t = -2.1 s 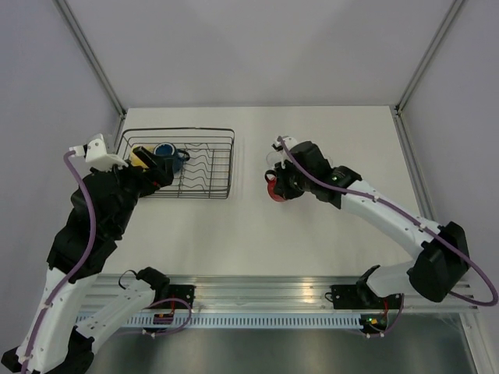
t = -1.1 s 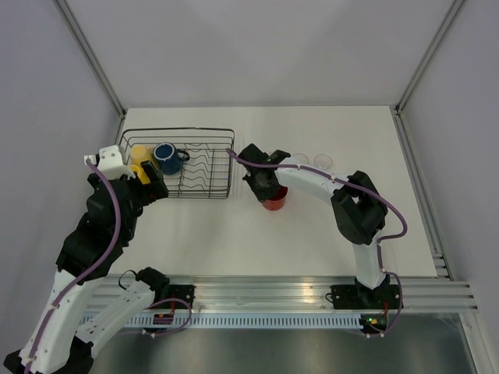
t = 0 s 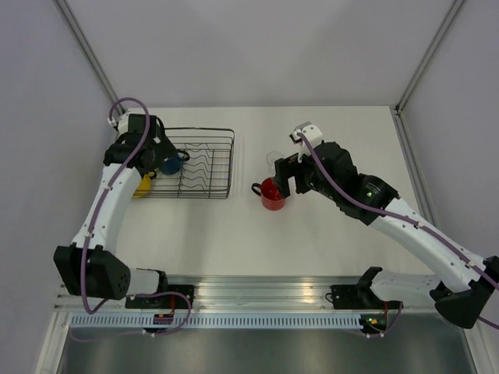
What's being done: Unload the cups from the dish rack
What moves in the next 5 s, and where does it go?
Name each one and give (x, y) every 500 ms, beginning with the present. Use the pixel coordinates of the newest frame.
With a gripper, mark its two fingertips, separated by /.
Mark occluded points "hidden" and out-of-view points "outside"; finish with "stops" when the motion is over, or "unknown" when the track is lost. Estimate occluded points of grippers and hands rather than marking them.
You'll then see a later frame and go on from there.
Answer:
dark blue mug: (169, 158) (169, 158) (169, 158) (169, 158) (168, 155) (168, 148) (185, 143) (231, 159) (268, 183) (279, 192) (284, 192)
robot's left gripper: (144, 170)/(167, 153) (153, 162)/(170, 143) (157, 161)/(173, 143) (160, 166)/(175, 150) (159, 166)/(175, 150) (154, 155)/(170, 137) (164, 145)/(180, 124) (228, 168)/(235, 149) (268, 187)/(267, 168) (281, 203)/(280, 182) (283, 206)/(281, 183)
robot's right gripper: (273, 180)/(299, 166) (273, 191)/(297, 178) (272, 191)/(296, 178) (271, 192)/(295, 178) (271, 192)/(294, 178) (270, 192)/(294, 178) (268, 191)/(291, 177) (265, 203)/(281, 185) (275, 211)/(287, 188) (274, 208)/(275, 206) (279, 208)/(279, 207)

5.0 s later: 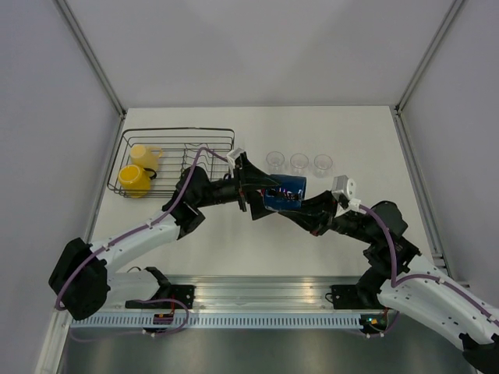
dark blue mug: (285, 192) (294, 191) (305, 192) (310, 194) stops
robot's left gripper: (283, 206)/(281, 183) (268, 194)/(273, 173) (223, 172)/(240, 159) (172, 182)/(198, 180) (158, 191)/(187, 191) (155, 192)/(184, 192) (152, 192)/(182, 191) (151, 190)/(183, 184) (129, 177)/(155, 161) (117, 174)/(140, 158) (113, 170)/(139, 163)
robot's right gripper: (280, 207)/(280, 206) (286, 204)/(287, 203) (296, 200)/(297, 200) (302, 200)/(303, 200) (301, 200)/(302, 200) (301, 201)/(302, 201) (299, 199)/(303, 197) (302, 185)/(313, 181) (299, 175)/(324, 167) (285, 183)/(307, 176) (283, 190)/(304, 182)

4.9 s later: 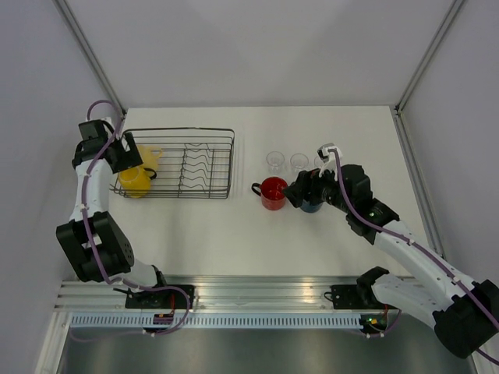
bright yellow mug with black handle: (135, 180) (135, 180) (135, 180) (135, 180) (138, 180) (139, 180) (139, 179) (138, 170) (157, 156) (207, 156) (232, 174)
robot's left gripper: (114, 171)/(139, 162) (117, 171)/(143, 168) (116, 174)/(141, 171) (119, 179)/(144, 176) (125, 181)/(149, 178) (126, 180)/(149, 178) (125, 178)/(148, 176) (122, 170)/(146, 168) (144, 147)/(170, 150) (201, 154)/(220, 156) (237, 178)/(246, 176)
robot's right gripper: (283, 190)/(303, 182) (283, 190)/(303, 181) (283, 190)/(303, 180) (284, 190)/(304, 180) (284, 190)/(304, 180) (284, 190)/(304, 180) (284, 190)/(304, 180) (284, 190)/(304, 180) (286, 189)/(306, 179) (283, 193)/(301, 181) (277, 209)/(285, 193)

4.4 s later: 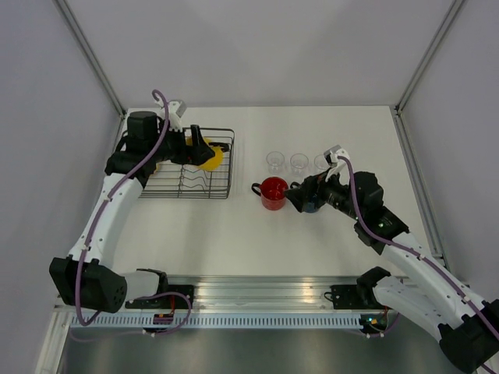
bright yellow mug with black handle: (204, 153) (229, 172) (254, 191) (262, 198) (263, 196) (279, 193) (328, 177) hidden (349, 190) (347, 195) (346, 196)
robot's left gripper: (193, 150)/(214, 153) (235, 176)/(245, 175) (252, 192)/(255, 183) (261, 204)/(263, 190) (264, 202)/(263, 188) (256, 199)/(259, 186) (210, 182)/(224, 181) (185, 198)/(209, 208) (177, 207)/(202, 217) (171, 208)/(195, 218) (170, 207)/(195, 218)
robot's right gripper: (284, 192)/(303, 180) (277, 208)/(286, 192) (265, 215)/(268, 197) (262, 212)/(263, 201) (264, 208)/(264, 208) (278, 207)/(278, 207) (318, 184)/(318, 184) (344, 186)/(344, 186) (341, 195)/(341, 195) (338, 202)/(338, 202) (337, 201)/(337, 201)

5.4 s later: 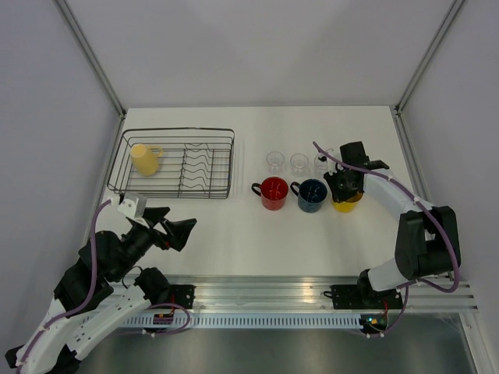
pale yellow mug: (144, 159) (144, 159) (144, 159) (144, 159) (144, 159) (144, 159) (144, 159) (144, 159) (144, 158) (148, 138) (199, 129)
robot's left gripper: (170, 207)/(195, 218) (169, 203)/(197, 207) (160, 178)/(189, 169) (134, 149)/(161, 137) (119, 150)/(144, 142) (127, 156)/(152, 153) (132, 161)/(156, 159) (135, 157)/(155, 155) (133, 158)/(154, 154) (130, 135)/(151, 130) (194, 123)/(209, 120)
robot's right gripper: (335, 200)/(338, 198) (333, 172)/(354, 164) (317, 154)/(339, 153) (311, 164)/(331, 164) (310, 171)/(329, 170) (310, 174)/(329, 170) (309, 176)/(328, 172) (308, 177)/(326, 173) (308, 177)/(327, 173) (307, 177)/(325, 173) (299, 176)/(309, 171)

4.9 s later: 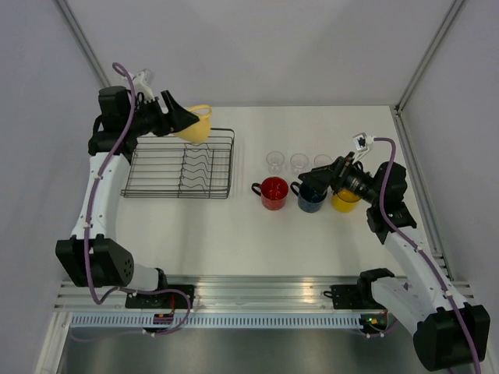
pale yellow mug: (192, 125) (257, 158) (279, 171) (281, 174) (292, 171) (308, 166) (335, 152) (352, 155) (355, 159) (353, 162) (352, 163)
robot's left gripper: (182, 122)/(198, 118) (262, 155)/(267, 150) (286, 173)/(285, 162) (286, 176)/(284, 165) (280, 176)/(280, 163) (261, 163)/(265, 149) (223, 166)/(238, 170) (195, 200)/(217, 212) (185, 203)/(208, 215) stops
robot's right gripper: (300, 175)/(311, 170) (288, 186)/(293, 173) (281, 189)/(285, 179) (284, 185)/(284, 185) (289, 187)/(289, 187) (305, 178)/(305, 178) (337, 156)/(337, 156) (349, 149)/(349, 149) (346, 165)/(346, 165) stops

